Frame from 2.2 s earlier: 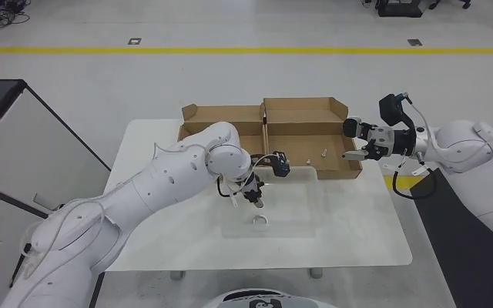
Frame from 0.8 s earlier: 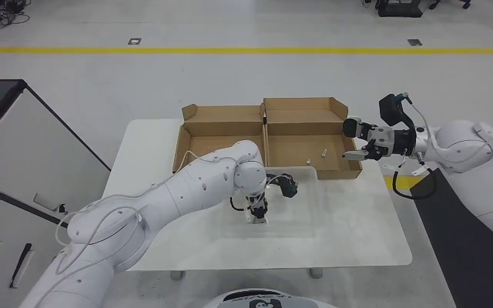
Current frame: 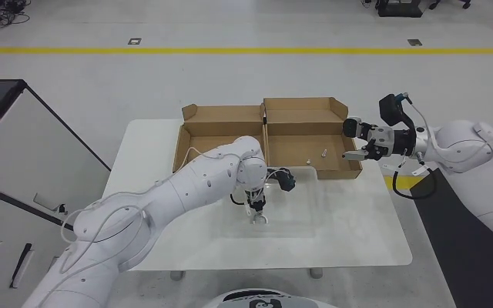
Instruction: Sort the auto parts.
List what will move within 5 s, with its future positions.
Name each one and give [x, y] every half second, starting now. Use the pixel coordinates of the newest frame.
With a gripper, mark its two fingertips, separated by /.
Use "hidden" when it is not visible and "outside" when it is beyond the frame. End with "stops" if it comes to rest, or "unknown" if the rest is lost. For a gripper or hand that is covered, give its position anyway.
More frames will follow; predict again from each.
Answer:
white ring: [260, 220] [260, 220] [260, 219] [259, 218] [258, 217] [257, 217] [257, 211] [262, 199] [261, 190] [256, 187] [246, 183]
robot's left gripper: [256, 200]/[260, 216] [259, 205]/[262, 222] [255, 207]/[258, 223] [254, 202]/[257, 214] [253, 204]/[256, 217] [253, 205]/[256, 217] [254, 206]/[254, 206] [259, 190]/[260, 191] [259, 184]/[259, 184] [255, 183]/[255, 184] [251, 171]/[251, 172]

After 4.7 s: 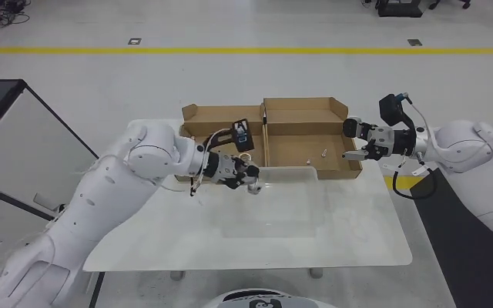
white ring: [253, 186] [234, 178] [185, 160] [137, 155] [99, 150] [101, 148] [103, 146] [109, 146] [119, 147] [135, 148] [176, 145]
robot's left gripper: [257, 178]/[257, 178] [247, 175]/[247, 176] [200, 150]/[199, 151] [189, 151]/[188, 152] [119, 135]/[117, 136] [169, 148]/[167, 148] [147, 142]/[145, 143] [151, 139]/[150, 140] [159, 144]/[158, 145] [148, 138]/[147, 139] [180, 141]/[179, 142]

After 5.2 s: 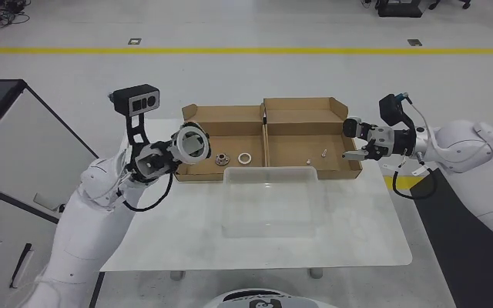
white ring: [193, 144] [241, 130] [253, 130] [238, 131] [215, 135] [209, 146] [203, 157] stops
robot's left gripper: [207, 137]/[206, 138] [259, 116]/[259, 117] [252, 134]/[253, 134] [237, 127]/[237, 127] [212, 132]/[212, 132] [203, 147]/[204, 147] [200, 154]/[200, 154] [199, 156]/[199, 156] [196, 147]/[204, 159] [208, 121]/[226, 145] [230, 107]/[243, 133]

